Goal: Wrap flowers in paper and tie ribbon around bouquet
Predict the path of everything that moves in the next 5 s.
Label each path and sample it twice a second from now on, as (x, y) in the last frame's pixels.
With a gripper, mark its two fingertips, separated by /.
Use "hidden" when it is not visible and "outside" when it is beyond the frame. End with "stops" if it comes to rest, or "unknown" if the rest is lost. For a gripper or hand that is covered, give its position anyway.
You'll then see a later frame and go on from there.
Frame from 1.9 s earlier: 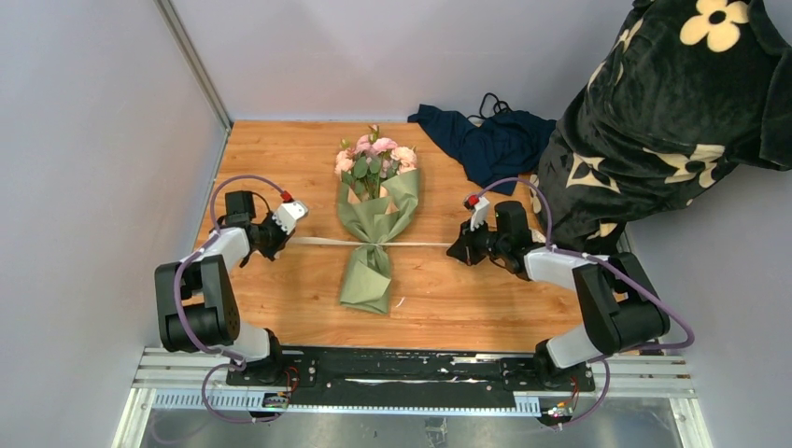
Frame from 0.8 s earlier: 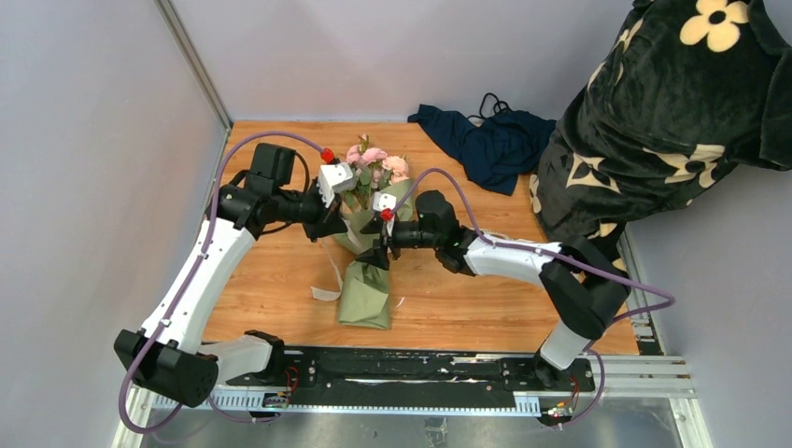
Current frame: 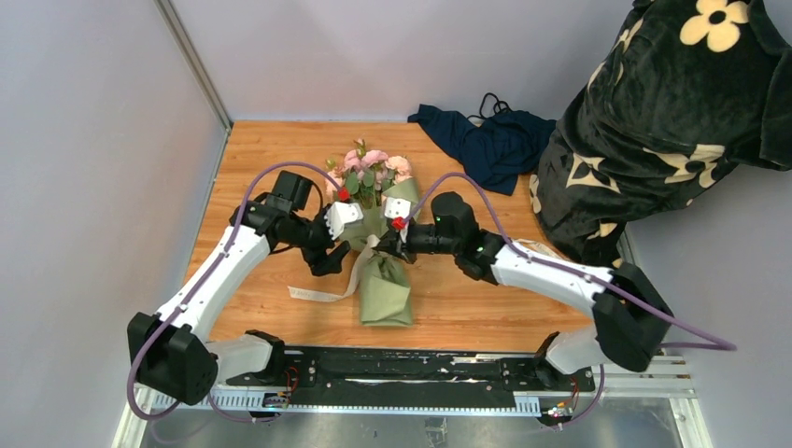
pink flower bouquet in green paper: (376, 230) (381, 242) stops
cream ribbon: (376, 257) (385, 264) (390, 267) (393, 267) (395, 267) (411, 259) (428, 250) (404, 251) (348, 251) (347, 255) (345, 262)
robot's left gripper: (333, 246)/(342, 270) (332, 247)/(337, 274) (367, 252)/(375, 276) (391, 262)/(395, 270) (391, 261)/(391, 261) (388, 262)/(388, 262) (388, 261)/(388, 261) (388, 261)/(388, 261) (388, 266)/(388, 266) stops
robot's right gripper: (372, 247)/(372, 247) (385, 263)/(385, 263) (377, 254)/(377, 254) (373, 250)/(373, 250) (376, 251)/(378, 245) (492, 216)/(513, 209) (502, 245)/(512, 234) (501, 217)/(501, 217) (296, 226)/(301, 212) (365, 203)/(378, 174) (394, 286)/(380, 252)

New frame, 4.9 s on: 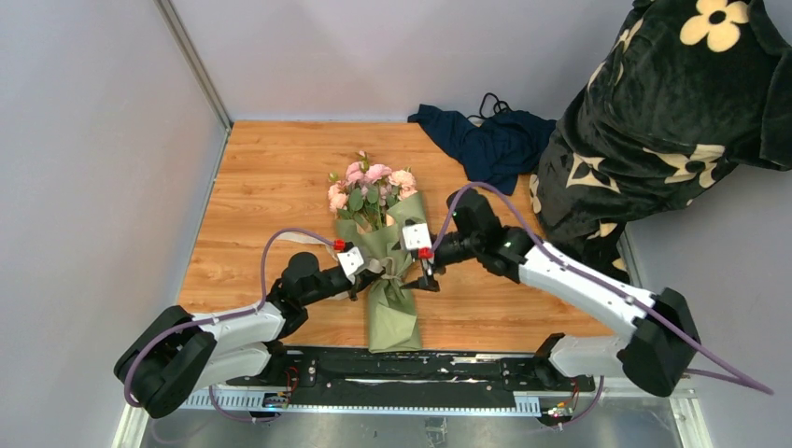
robot's right gripper: (399, 286)/(391, 249) (378, 270)/(358, 244) (389, 286)/(368, 267) (375, 277)/(375, 277) (377, 268)/(377, 268) (375, 264)/(375, 264) (375, 262)/(375, 262) (398, 269)/(390, 241) (399, 287)/(379, 264) (393, 289)/(375, 265) (398, 289)/(381, 262)

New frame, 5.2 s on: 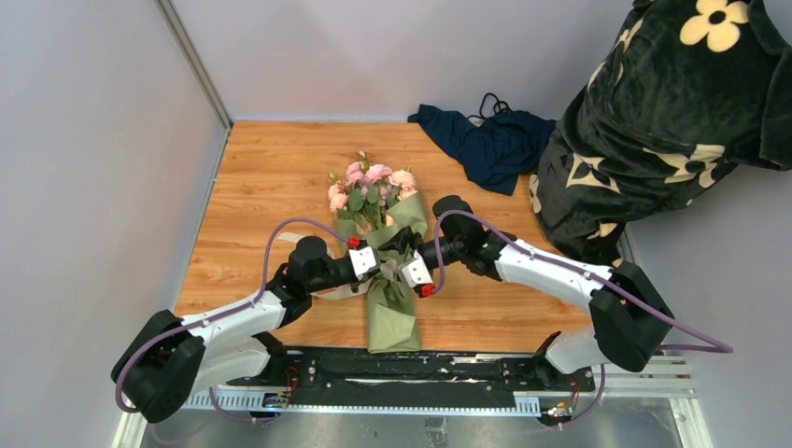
cream ribbon: (342, 270) (342, 270) (342, 271) (344, 272) (344, 272) (343, 274) (354, 280) (370, 288) (382, 289) (388, 288) (390, 287)
robot's left gripper: (390, 265)/(390, 265) (390, 265)/(390, 265) (383, 252)/(390, 270) (313, 211)/(323, 238) (304, 222)/(308, 247) (320, 239)/(320, 254) (309, 243)/(309, 243) (415, 274)/(415, 274) (468, 266)/(459, 284) (372, 210)/(376, 233) (357, 262)/(360, 284)
robot's right gripper: (390, 278)/(377, 251) (380, 271)/(373, 256) (380, 272)/(380, 272) (378, 260)/(378, 260) (378, 259)/(378, 259) (380, 258)/(380, 258) (377, 255)/(377, 255) (373, 249)/(373, 249) (374, 250)/(374, 250) (374, 251)/(374, 251) (368, 266)/(368, 266)

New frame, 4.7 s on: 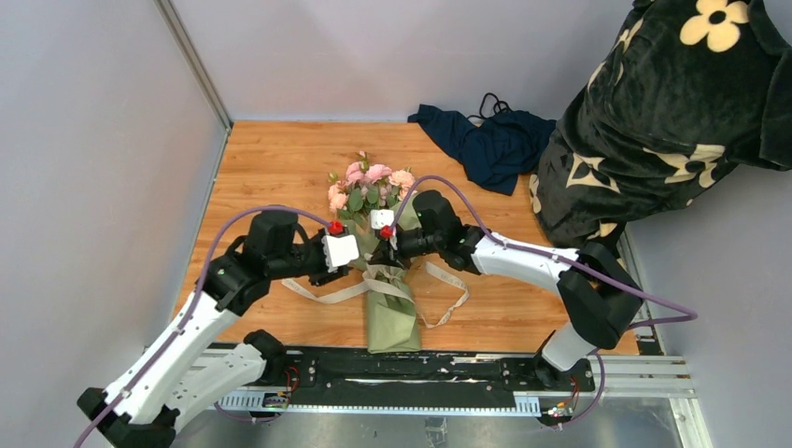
cream ribbon: (390, 287) (390, 287) (390, 287) (390, 287) (390, 287) (390, 286) (391, 287) (395, 287) (398, 287) (402, 288) (406, 288)
robot's left gripper: (350, 247)/(354, 267) (366, 257)/(368, 275) (368, 257)/(369, 270) (368, 263)/(368, 276) (368, 268)/(368, 268) (357, 270)/(357, 270) (354, 275)/(354, 275) (350, 276)/(350, 276) (343, 273)/(341, 288) (382, 277)/(380, 290) (393, 276)/(392, 291)
robot's right gripper: (367, 262)/(367, 262) (368, 268)/(368, 268) (367, 271)/(367, 271) (366, 273)/(366, 273) (366, 274)/(366, 272) (385, 258)/(387, 251) (389, 268)/(395, 263) stops

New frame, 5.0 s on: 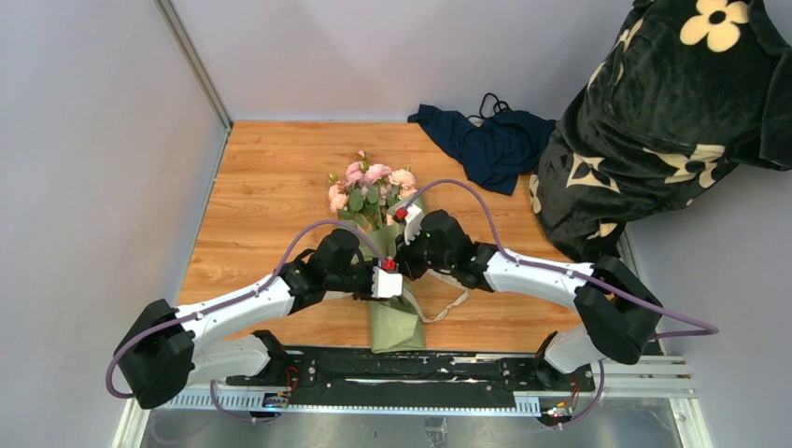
robot's left gripper: (393, 276)/(393, 291) (389, 276)/(389, 276) (390, 264)/(390, 264) (393, 269)/(393, 269) (389, 273)/(389, 273) (390, 280)/(390, 280) (386, 267)/(386, 267) (388, 269)/(388, 269) (380, 261)/(381, 273) (384, 259)/(384, 273) (388, 267)/(387, 278)
robot's right gripper: (390, 265)/(390, 265) (395, 265)/(395, 265) (393, 276)/(395, 272) (416, 248)/(421, 241) (395, 270)/(396, 268) (392, 273)/(393, 269) (388, 279)/(389, 273) (386, 279)/(388, 272) (391, 269)/(391, 269) (392, 275)/(394, 271) (394, 276)/(395, 273)

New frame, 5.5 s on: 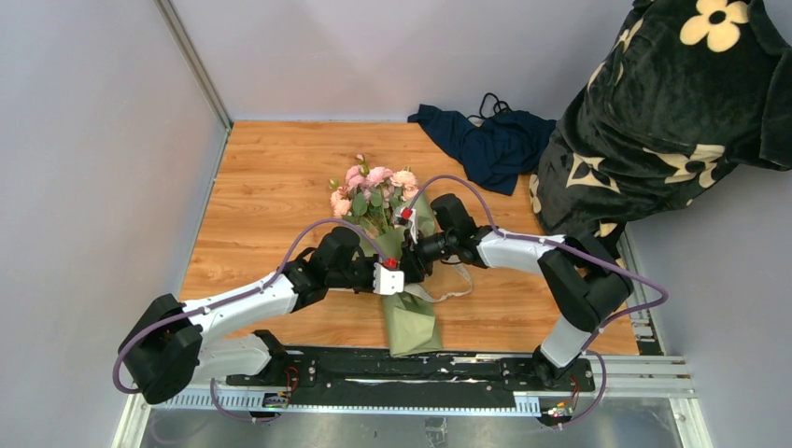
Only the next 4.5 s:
robot's left gripper: (392, 275)/(392, 275) (393, 269)/(393, 269) (393, 258)/(393, 275) (397, 269)/(397, 270) (393, 264)/(392, 267) (403, 260)/(402, 268) (402, 262)/(402, 262) (396, 273)/(396, 273) (382, 262)/(375, 289) (372, 270)/(368, 294)
robot's right gripper: (392, 282)/(393, 275) (391, 274)/(391, 274) (396, 270)/(396, 270) (399, 272)/(399, 272) (407, 277)/(407, 277) (406, 276)/(406, 276) (410, 271)/(410, 270) (414, 261)/(414, 261) stops

